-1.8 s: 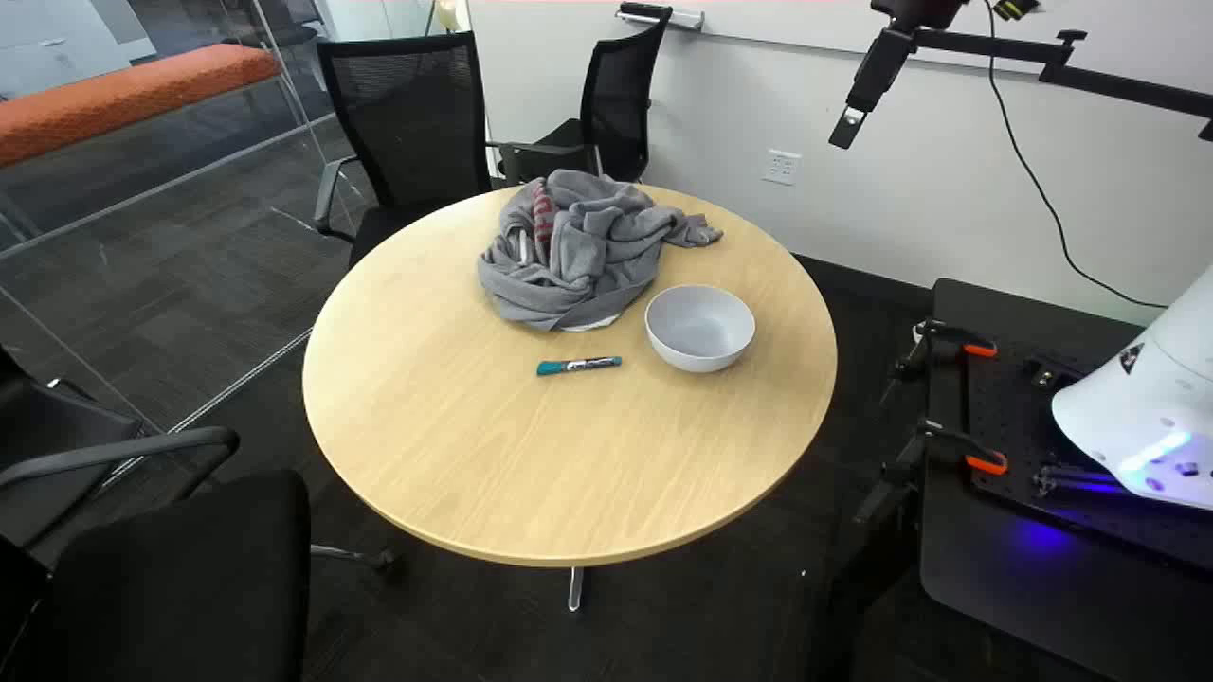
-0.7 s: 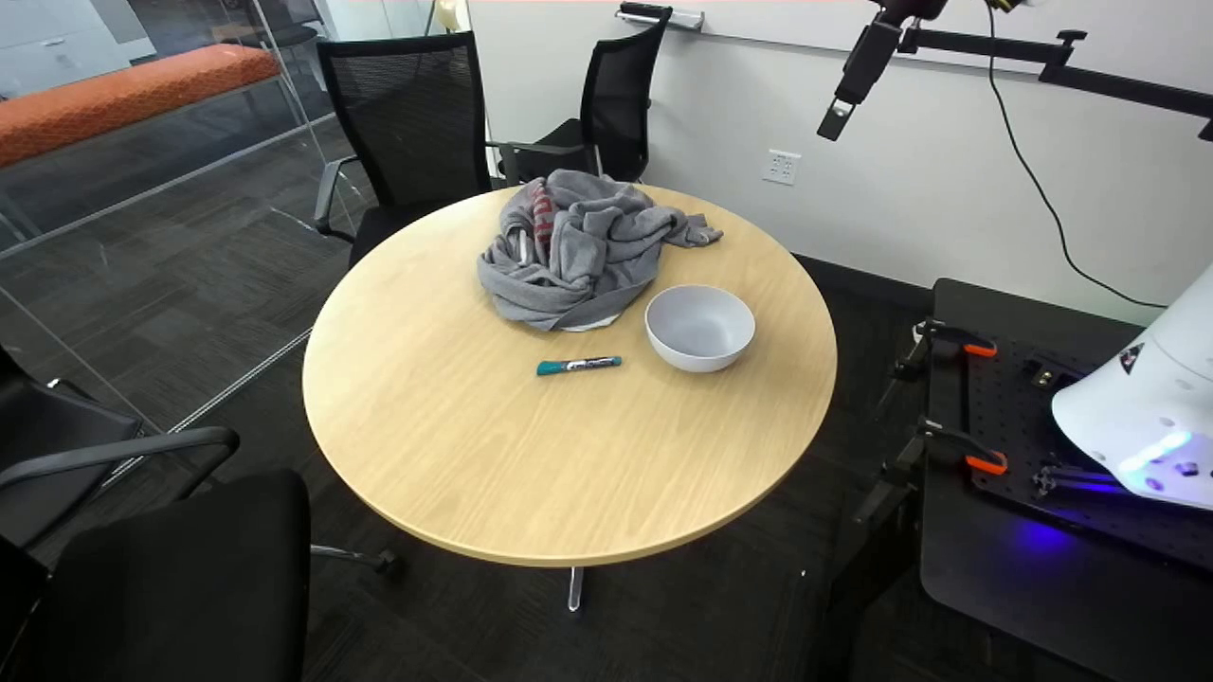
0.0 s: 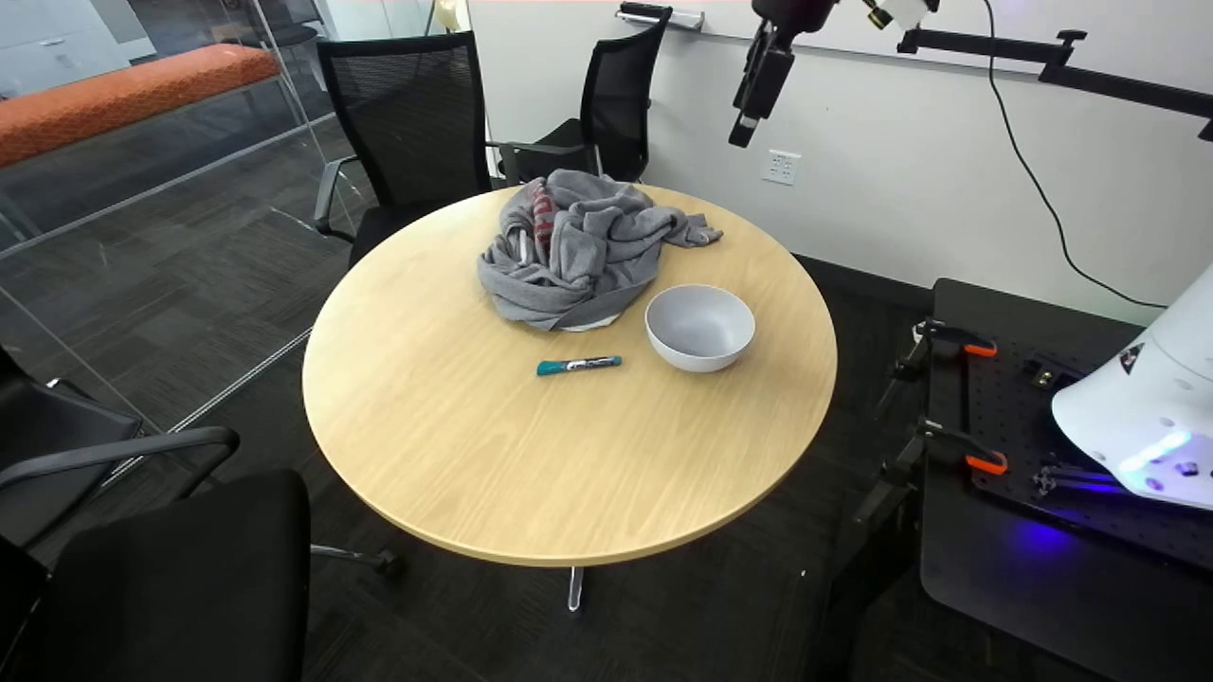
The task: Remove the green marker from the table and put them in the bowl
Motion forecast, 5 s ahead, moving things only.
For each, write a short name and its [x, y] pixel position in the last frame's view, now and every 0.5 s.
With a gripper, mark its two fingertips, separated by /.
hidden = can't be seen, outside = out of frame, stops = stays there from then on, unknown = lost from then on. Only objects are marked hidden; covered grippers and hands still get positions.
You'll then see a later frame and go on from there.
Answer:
gripper: [738, 107]/[736, 141] [672, 134]/[674, 174] [630, 195]/[641, 234] [617, 223]/[630, 262] [616, 226]/[630, 266] [601, 245]/[617, 285] [577, 271]/[591, 310] [571, 295]/[583, 332] [570, 325]/[582, 362] [571, 340]/[584, 376] [569, 345]/[581, 381]

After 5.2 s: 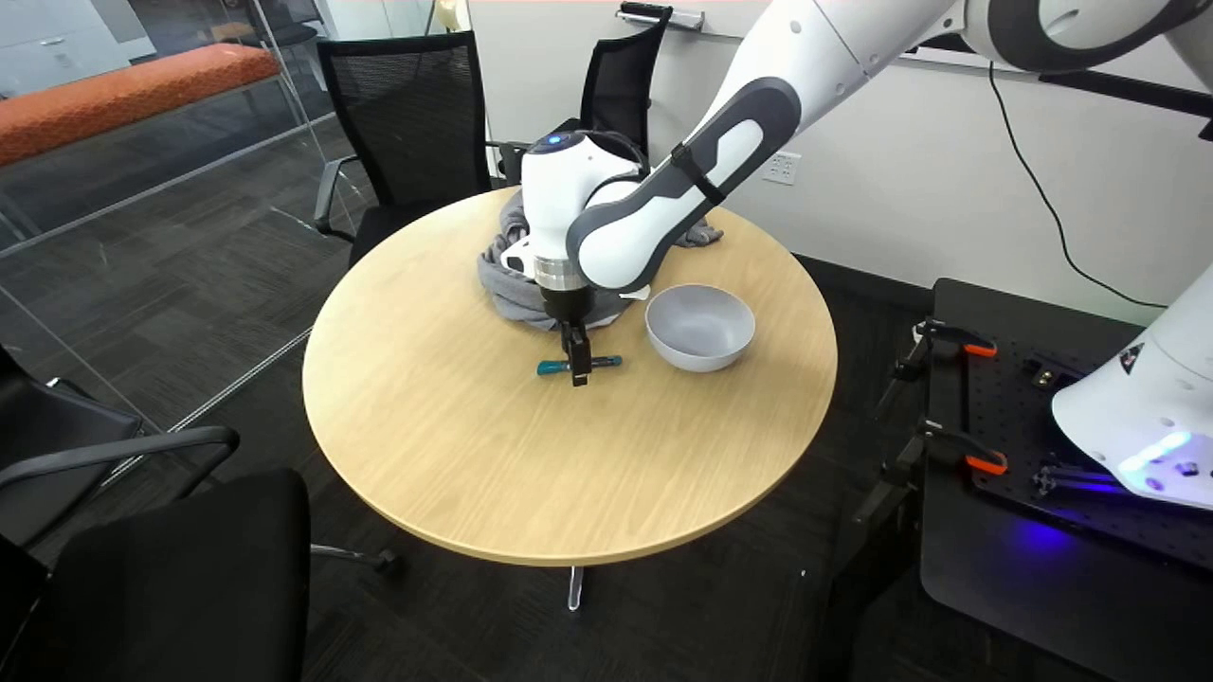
green marker: [578, 364] [580, 367] [569, 349] [573, 303] [609, 265] [634, 264] [659, 262] [677, 271] [687, 291] [698, 314] [698, 329]
gripper: [569, 349]/[580, 382] [568, 362]/[572, 376] [554, 351]/[556, 359] [560, 302]/[562, 309] [604, 259]/[608, 266] [648, 253]/[653, 259] [659, 265]/[665, 271] [661, 270]/[668, 276] [667, 292]/[673, 298] [686, 316]/[692, 322] [686, 325]/[697, 336]

